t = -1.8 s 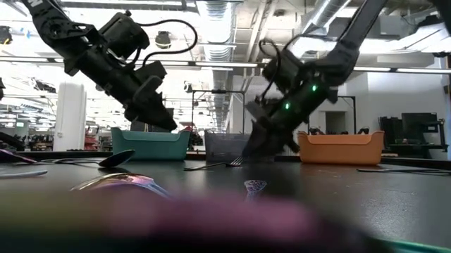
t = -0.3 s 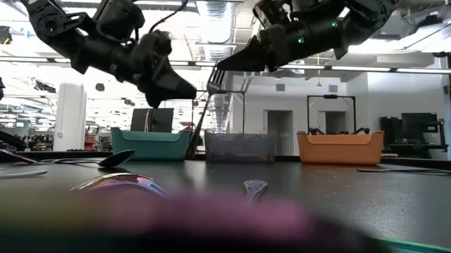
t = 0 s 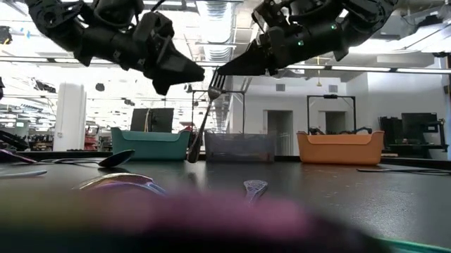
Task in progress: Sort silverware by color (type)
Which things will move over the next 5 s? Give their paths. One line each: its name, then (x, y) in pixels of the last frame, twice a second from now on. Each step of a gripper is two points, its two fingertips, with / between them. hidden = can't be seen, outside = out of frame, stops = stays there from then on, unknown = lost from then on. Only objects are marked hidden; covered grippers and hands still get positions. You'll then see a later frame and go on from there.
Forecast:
silver fork: (206, 114) (205, 112) (204, 109) (197, 103) (190, 98) (185, 66) (188, 59) (205, 69) (225, 83) (225, 88) (224, 92)
left gripper: (204, 71)/(203, 79) (208, 74)/(206, 81) (214, 70)/(211, 77) (212, 72)/(209, 76) (211, 73)/(207, 76) (194, 42)/(191, 46) (194, 35)/(192, 39) (197, 41)/(195, 44) (199, 51)/(197, 55) (210, 59)/(206, 68) (222, 67)/(215, 81)
right gripper: (217, 70)/(219, 74) (216, 67)/(218, 71) (216, 65)/(218, 68) (223, 57)/(225, 60) (230, 49)/(233, 53) (205, 52)/(208, 60) (186, 67)/(189, 74) (205, 83)/(208, 88) (233, 96)/(236, 100) (231, 99)/(234, 103) (229, 103)/(232, 107)

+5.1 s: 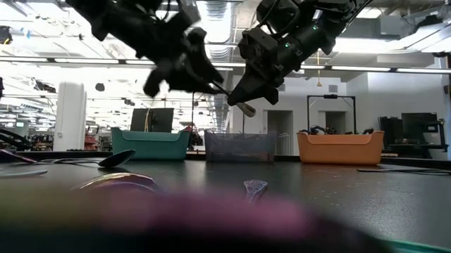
silver fork: (223, 90) (222, 91) (216, 93) (184, 93) (159, 107) hidden hidden hidden hidden hidden hidden
left gripper: (223, 80)/(217, 92) (228, 88)/(224, 98) (220, 98)/(216, 101) (187, 99)/(181, 99) (162, 112)/(158, 112) (156, 118)/(153, 117) (168, 118)/(165, 117) (179, 102)/(177, 104) (182, 81)/(181, 85) (179, 94)/(177, 98) (178, 100)/(175, 104)
right gripper: (228, 100)/(230, 105) (228, 101)/(231, 105) (225, 97)/(228, 101) (229, 101)/(234, 105) (233, 105)/(239, 110) (237, 110)/(243, 114) (285, 105)/(291, 110) (339, 108)/(344, 113) (370, 128)/(375, 131) (362, 120)/(369, 123) (356, 111)/(362, 114)

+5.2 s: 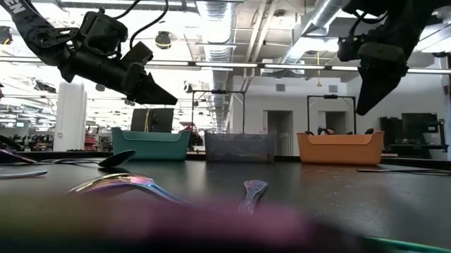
iridescent spoon: (97, 160) (97, 160) (97, 160) (97, 160) (98, 160) (101, 160) (127, 145) (180, 89) (198, 107) (201, 107) (203, 107)
left gripper: (178, 100)/(175, 104) (178, 97)/(175, 100) (179, 64)/(177, 67) (175, 91)/(173, 92) (135, 130)/(131, 132) (98, 162)/(92, 163) (119, 147)/(114, 148) (183, 89)/(181, 93) (199, 107)/(196, 112) (205, 105)/(202, 109) (205, 106)/(202, 110)
right gripper: (357, 112)/(362, 115) (361, 102)/(368, 105) (358, 100)/(365, 102) (355, 113)/(363, 115) (339, 109)/(347, 114) (322, 103)/(329, 109) (302, 94)/(309, 100) (246, 64)/(252, 75) (229, 80)/(242, 89) (228, 94)/(237, 106) (225, 90)/(234, 101)

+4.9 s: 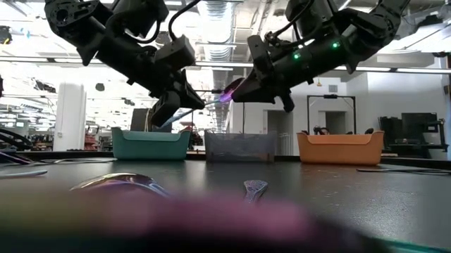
iridescent spoon: (204, 105) (202, 111) (217, 124) (292, 95) (344, 109) (341, 108) (341, 112) (341, 120) hidden hidden hidden
left gripper: (205, 105)/(202, 109) (205, 110)/(202, 115) (201, 105)/(199, 111) (185, 109)/(185, 118) (181, 114)/(183, 124) (182, 114)/(184, 124) (182, 114)/(184, 124) (181, 114)/(183, 124) (181, 114)/(183, 124) (201, 120)/(198, 123) (206, 116)/(203, 119)
right gripper: (225, 89)/(233, 100) (228, 92)/(235, 103) (243, 110)/(251, 117) (307, 79)/(315, 84) (360, 91)/(369, 94) (356, 90)/(365, 93) (354, 95)/(362, 99) (354, 105)/(361, 108) (350, 115)/(365, 117) (316, 89)/(323, 97) (290, 62)/(299, 71)

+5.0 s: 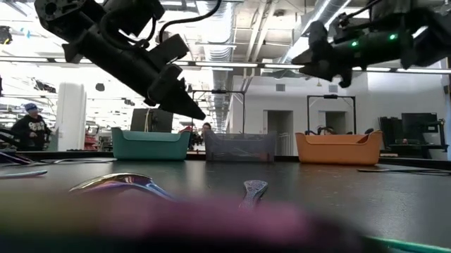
left gripper: (206, 116)/(203, 119) (209, 127)/(206, 130) (212, 129)/(210, 133) (216, 125)/(213, 128) (224, 99)/(222, 102) (223, 65)/(220, 69) (216, 86)/(213, 90) (186, 78)/(184, 82) (186, 84)/(184, 88) (206, 99)/(203, 104) (191, 88)/(188, 93)
right gripper: (290, 62)/(299, 71) (282, 93)/(287, 100) (317, 121)/(322, 124) (364, 132)/(371, 135) (353, 129)/(361, 134) (351, 124)/(358, 129) (337, 115)/(343, 120) (346, 126)/(351, 130) outside outside (437, 105)/(444, 110)

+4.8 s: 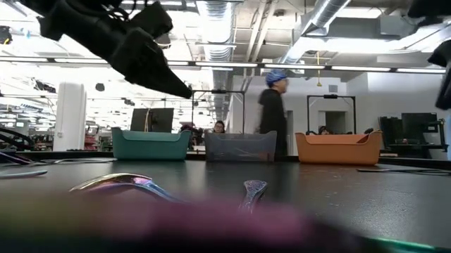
iridescent spoon: (208, 228) (208, 228) (208, 228) (208, 228) (209, 226) (215, 219) (223, 213) stops
slim silver utensil: hidden hidden hidden hidden hidden hidden (315, 65) (265, 79) (232, 82) (223, 68) (221, 59)
left gripper: (192, 93)/(189, 98) (189, 81)/(187, 85) (190, 80)/(188, 84) (189, 83)/(187, 87) (188, 85)/(186, 89) (190, 80)/(188, 85) (201, 57)/(198, 64) (204, 70)/(201, 75) (211, 82)/(207, 86) (218, 67)/(215, 76) (221, 52)/(218, 60)
right gripper: (437, 105)/(444, 110) outside outside outside outside outside (316, 70)/(321, 74) (269, 84)/(273, 87) (235, 87)/(238, 91) (225, 73)/(228, 77) (223, 64)/(226, 69)

